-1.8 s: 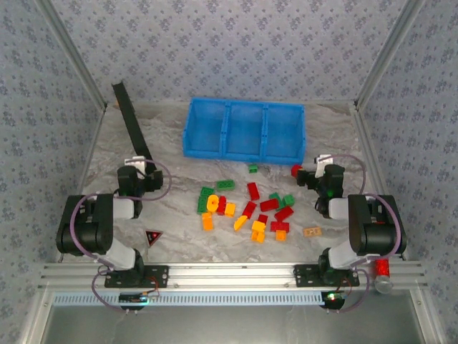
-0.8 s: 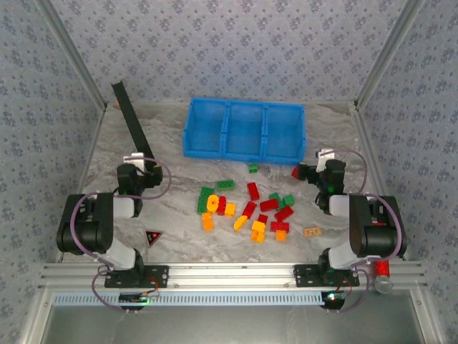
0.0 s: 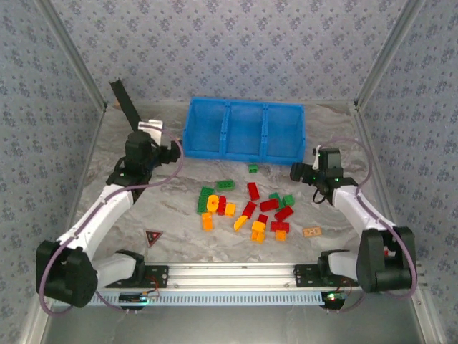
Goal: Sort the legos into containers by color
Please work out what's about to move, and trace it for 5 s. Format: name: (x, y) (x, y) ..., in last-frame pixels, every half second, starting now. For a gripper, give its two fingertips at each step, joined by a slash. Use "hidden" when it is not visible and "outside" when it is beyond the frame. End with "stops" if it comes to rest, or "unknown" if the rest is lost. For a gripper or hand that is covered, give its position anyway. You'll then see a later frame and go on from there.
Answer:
small red brick: hidden (296, 173) (293, 173) (293, 173) (292, 177) (291, 170) (286, 150) (280, 148) (279, 149) (275, 153) (275, 153)
robot's left gripper: (148, 137)/(175, 140) (159, 134)/(187, 142) (158, 137)/(186, 145) (158, 141)/(186, 149) (155, 143)/(184, 151) (154, 147)/(183, 155) (174, 195)/(199, 199) (187, 214)/(212, 216) (193, 222)/(216, 222) (195, 222)/(205, 222) (205, 212)/(213, 212)
robot's right gripper: (296, 170)/(319, 174) (289, 167)/(308, 171) (287, 166)/(299, 168) (289, 167)/(299, 169) (290, 168)/(297, 170) (289, 169)/(296, 170) (282, 134)/(289, 134) (276, 142)/(282, 142) (276, 141)/(285, 141) (276, 143)/(287, 143) (288, 173)/(303, 175)

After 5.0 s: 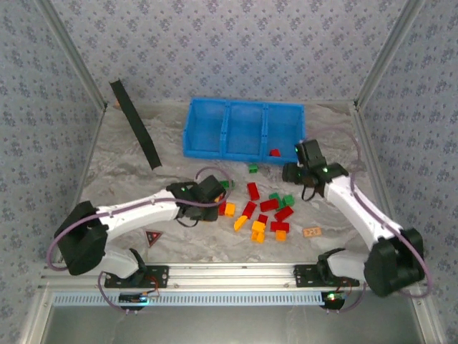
orange-yellow rectangular brick: (205, 214) hidden hidden (212, 142) (218, 144) stops
robot's left gripper: (205, 213)/(212, 213) (212, 151)/(220, 151) (204, 140)/(211, 139) (204, 140)/(217, 140) (205, 141)/(220, 140) (203, 129)/(219, 128) (198, 132)/(216, 132) (191, 187)/(210, 189) (196, 211)/(214, 212) (203, 206)/(219, 206) (206, 201)/(220, 201)
robot's right gripper: (288, 172)/(303, 174) (295, 212)/(311, 220) (288, 217)/(304, 224) (289, 208)/(304, 215) (282, 201)/(297, 207) (284, 198)/(299, 201) (284, 197)/(293, 198) (287, 182)/(295, 184) (267, 139)/(275, 139) (247, 134)/(254, 133) (243, 142)/(251, 141)

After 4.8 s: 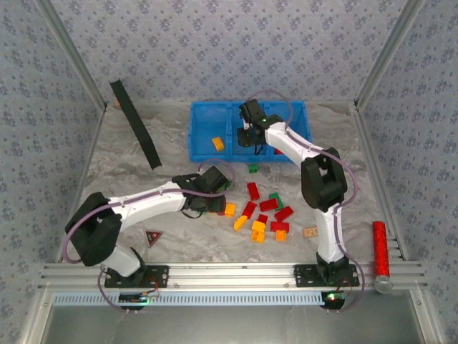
yellow nine-shaped brick: (213, 204) (213, 204) (213, 204) (211, 205) (210, 206) (208, 186) (205, 162) (211, 136) (214, 128) stops
long green brick: (203, 205) (203, 205) (203, 205) (201, 206) (198, 206) (196, 206) stops
yellow square brick: (230, 209) (230, 209) (230, 209) (239, 209) stops
long red brick: (269, 205) (269, 205) (269, 205) (269, 205) (269, 205) (269, 205) (269, 205) (269, 205) hidden (263, 203) (259, 202)
robot's left gripper: (204, 204)/(219, 205) (205, 201)/(219, 202) (206, 201)/(218, 202) (207, 202)/(218, 202) (205, 205)/(215, 205) (200, 207)/(209, 208) (203, 162)/(211, 162) (203, 135)/(209, 134) (203, 136)/(211, 135) (200, 131)/(208, 130) (190, 136)/(199, 135)
robot's right gripper: (243, 140)/(251, 139) (240, 144)/(253, 142) (248, 145)/(262, 143) (258, 151)/(273, 149) (265, 160)/(281, 158) (278, 189)/(294, 189) (277, 205)/(292, 209) (271, 209)/(286, 213) (266, 207)/(281, 210) (262, 200)/(276, 203) (258, 193)/(269, 195)

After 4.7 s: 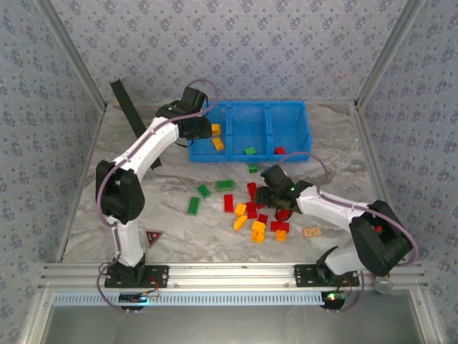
yellow square brick: (240, 209) (237, 211) (235, 213) (233, 214) stops
long red brick: (252, 210) (249, 210) (246, 211) (244, 212) stops
long red brick: (253, 191) (250, 188) (247, 186) (244, 185) (242, 184) hidden hidden hidden (242, 183) stops
long red brick: (263, 203) (256, 202) (251, 201) (250, 202) (248, 202) (248, 202) hidden hidden (258, 199) (283, 158) (291, 142)
robot's left gripper: (197, 133)/(206, 132) (185, 137)/(195, 136) (177, 142)/(187, 140) (170, 143)/(181, 141) (164, 145)/(175, 142) (165, 148)/(176, 145) (164, 147)/(176, 145) (164, 149)/(177, 147) (177, 199)/(190, 198) (185, 207)/(199, 207) (191, 211)/(199, 212)
robot's right gripper: (260, 198)/(274, 200) (256, 192)/(268, 193) (247, 198)/(263, 199) (242, 192)/(254, 193) (248, 193)/(263, 192) (240, 196)/(258, 199) (241, 199)/(258, 206) (251, 200)/(258, 204) (255, 194)/(263, 194) (291, 150)/(300, 151) (286, 130)/(293, 131)

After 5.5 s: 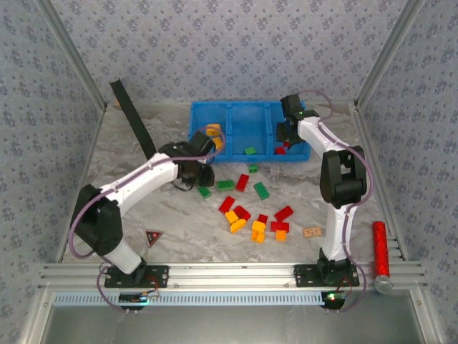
robot's left gripper: (201, 183)/(209, 183) (231, 129)/(239, 129) (247, 136)/(253, 136) (244, 141)/(254, 142) (244, 135)/(256, 137) (217, 158)/(232, 162) (217, 212)/(231, 220) (229, 223)/(241, 231) (228, 228)/(240, 235) (232, 228)/(239, 233) (235, 227)/(240, 230)
robot's right gripper: (283, 137)/(292, 138) (281, 142)/(295, 143) (284, 180)/(301, 185) (282, 206)/(298, 216) (281, 211)/(295, 221) (287, 216)/(294, 219) (288, 163)/(295, 165) (286, 137)/(294, 137) (283, 136)/(290, 136) (281, 139)/(290, 139) (285, 147)/(300, 148)

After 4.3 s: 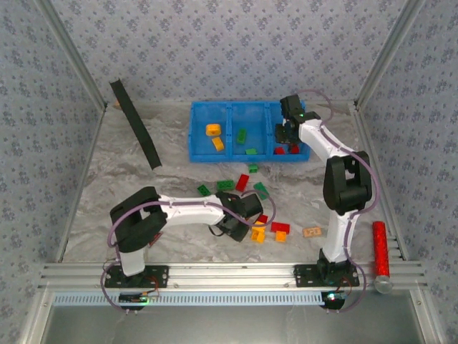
small red brick: (263, 219) (263, 219) (263, 219) (263, 219) (263, 219) (261, 218) (258, 216) (253, 214) (250, 213) stops
robot's left gripper: (230, 228)/(239, 234) (234, 229)/(239, 232) (238, 200)/(243, 203) (213, 143)/(218, 145) (211, 142)/(216, 143) (210, 142)/(217, 144) (208, 141)/(218, 143) (207, 137)/(218, 139) (206, 137)/(217, 140) stops
robot's right gripper: (282, 138)/(290, 138) (280, 141)/(293, 141) (286, 178)/(303, 180) (282, 224)/(299, 228) (280, 227)/(298, 232) (273, 223)/(291, 227) (270, 219)/(289, 224) (263, 217)/(281, 221) (257, 212)/(273, 216) (284, 217)/(299, 222) (280, 217)/(301, 224)

